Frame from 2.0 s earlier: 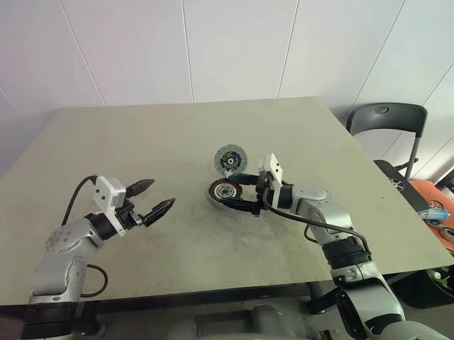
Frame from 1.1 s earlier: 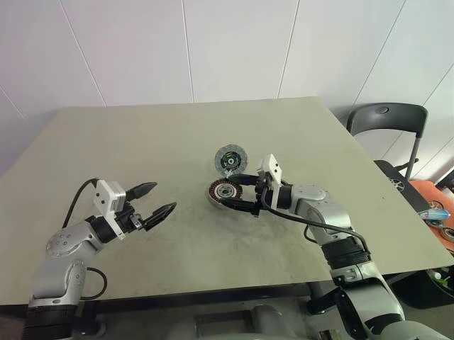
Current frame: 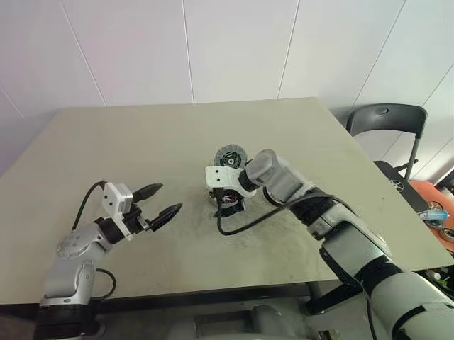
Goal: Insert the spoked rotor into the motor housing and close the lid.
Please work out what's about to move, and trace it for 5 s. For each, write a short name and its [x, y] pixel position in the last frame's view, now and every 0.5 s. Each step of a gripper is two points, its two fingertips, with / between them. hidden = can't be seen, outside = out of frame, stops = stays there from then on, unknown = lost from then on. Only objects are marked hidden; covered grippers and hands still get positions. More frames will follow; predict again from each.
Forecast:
motor housing with copper coils: [225, 193] [225, 193] [226, 194] [226, 194] [219, 207] [211, 222] [209, 225] stops
round motor lid: [231, 160] [231, 160] [231, 160] [230, 161] [221, 171] [211, 186] [203, 189] [194, 193] stops
left gripper: [163, 185]/[182, 203] [164, 185]/[183, 203] [164, 184]/[184, 203] [165, 183]/[184, 202] [164, 184]/[184, 203] [164, 186]/[184, 203] [149, 193]/[170, 207] [130, 201]/[153, 212] [118, 206]/[144, 212] [126, 210]/[150, 216] [126, 211]/[144, 215]
right gripper: [220, 184]/[214, 216] [227, 183]/[222, 210] [231, 186]/[227, 210] [233, 188]/[228, 210] [227, 202]/[223, 224] [219, 217]/[216, 241] [210, 187]/[207, 213] [198, 149]/[195, 176] [201, 151]/[196, 176] stops

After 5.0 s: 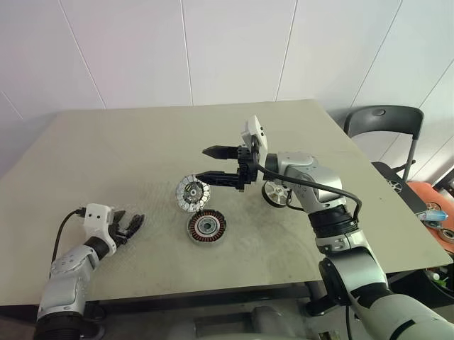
small metal ring: [137, 217] [138, 217] [169, 196] [199, 206] [203, 216] [210, 214] [214, 215] [214, 219] [214, 222] [210, 225] [210, 225]
left gripper: [126, 211]/[144, 215] [136, 213]/[142, 215] [167, 192]/[173, 197] [197, 203]/[202, 208] [202, 212]/[206, 218] [210, 210]/[213, 216] [214, 210]/[218, 217] [214, 213]/[217, 220] [214, 212]/[219, 222] [206, 183]/[211, 193] [172, 171]/[182, 181]
right gripper: [202, 152]/[195, 176] [202, 149]/[194, 175] [226, 172]/[223, 193] [234, 186]/[230, 207] [233, 187]/[229, 208] [232, 186]/[227, 207] [232, 187]/[227, 207] [233, 186]/[227, 207] [233, 186]/[227, 206] [223, 175]/[216, 193] [201, 212]/[200, 215]

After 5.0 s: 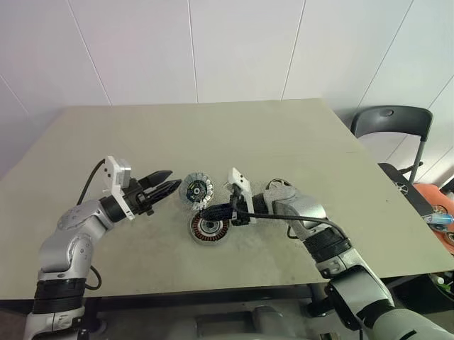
spoked rotor: [281, 193] [281, 193] [280, 193] [281, 193] [281, 193] [281, 193] [282, 193] [279, 195] [267, 203] [220, 202] [205, 225]
left gripper: [172, 171]/[182, 181] [173, 170]/[183, 179] [175, 170]/[185, 179] [174, 179]/[182, 188] [175, 188]/[183, 198] [179, 190]/[186, 199] [179, 191]/[187, 200] [179, 191]/[188, 201] [179, 193]/[187, 203] [176, 194]/[184, 204] [169, 196]/[177, 206]
right gripper: [201, 212]/[200, 215] [204, 215]/[203, 220] [203, 217]/[203, 222] [231, 193]/[231, 197] [287, 177]/[277, 189] [300, 174]/[285, 188] [286, 177]/[272, 191] [283, 185]/[275, 195] [270, 195]/[266, 205] [222, 192]/[221, 204] [204, 215]/[206, 227]

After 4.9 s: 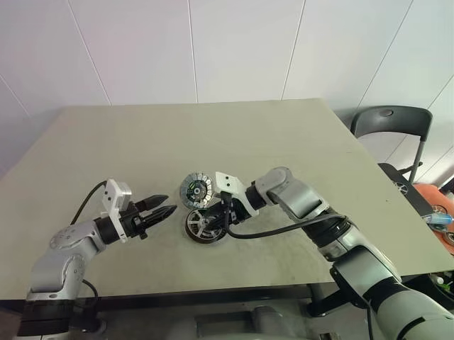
spoked rotor: [204, 226] [209, 221] [213, 217] [211, 220] [209, 223] stops
left gripper: [169, 196]/[177, 206] [168, 197]/[176, 207] [166, 199]/[174, 209] [166, 198]/[174, 208] [167, 198]/[175, 208] [168, 200]/[176, 210] [168, 200]/[177, 210] [168, 199]/[177, 209] [169, 198]/[177, 208] [169, 203]/[177, 214] [163, 213]/[172, 224]
right gripper: [203, 215]/[205, 228] [208, 211]/[210, 224] [213, 208]/[214, 219] [210, 207]/[212, 223] [208, 203]/[209, 226] [201, 206]/[201, 224] [202, 221]/[201, 228] [196, 208]/[196, 212] [199, 212]/[200, 216] [201, 214]/[203, 219] [209, 215]/[217, 227]

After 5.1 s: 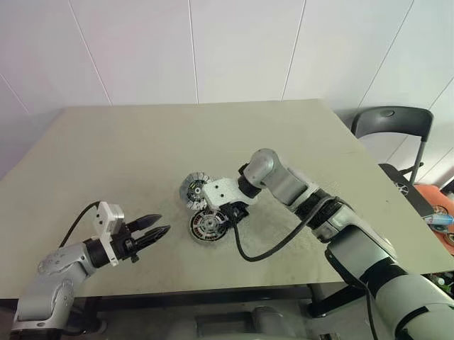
motor housing with copper coils: [209, 227] [209, 227] [207, 225] [204, 223] [204, 223] [192, 218] [188, 215] [186, 212] [184, 210] [187, 208] [192, 209]
round motor lid: [197, 191] [197, 191] [203, 188] [208, 186] [211, 186] [207, 184] [204, 183] [203, 180] [202, 178] [209, 178] [220, 185]
spoked rotor: [209, 225] [209, 225] [206, 223] [204, 221] [204, 220] [191, 216] [187, 213] [185, 210] [184, 208] [186, 205] [191, 206]
right gripper: [211, 215]/[220, 229] [206, 206]/[228, 242] [208, 210]/[224, 237] [210, 213]/[219, 233] [211, 214]/[217, 232] [196, 211]/[198, 229] [192, 209]/[193, 227] [191, 205]/[193, 223] [192, 203]/[195, 221] [193, 202]/[194, 220] [196, 203]/[198, 222]

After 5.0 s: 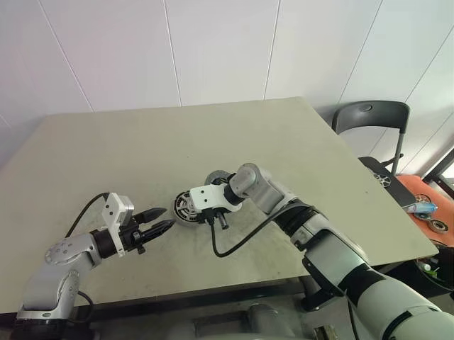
motor housing with copper coils: [192, 209] [192, 215] [190, 216] stops
round motor lid: [220, 185] [219, 189] [215, 189] [211, 189] [214, 189] [203, 198] [191, 212] stops
spoked rotor: [191, 206] [191, 212] [190, 214] [187, 215] [189, 214] [189, 214] [189, 214] [189, 214] [189, 214] [188, 214] hidden
left gripper: [167, 210]/[175, 220] [167, 209]/[175, 220] [167, 208]/[175, 220] [157, 208]/[166, 219] [151, 212]/[160, 222] [150, 212]/[159, 223] [152, 212]/[161, 223] [155, 213]/[163, 224] [158, 210]/[167, 220] [158, 209]/[167, 220] [153, 210]/[162, 221]
right gripper: [196, 203]/[198, 222] [196, 181]/[199, 195] [194, 106]/[193, 110] [221, 174]/[222, 178] [223, 182]/[223, 186] [206, 194]/[207, 199] [184, 208]/[183, 215] [182, 208]/[178, 222] [188, 199]/[181, 224] [187, 200]/[180, 223] [187, 197]/[178, 216]

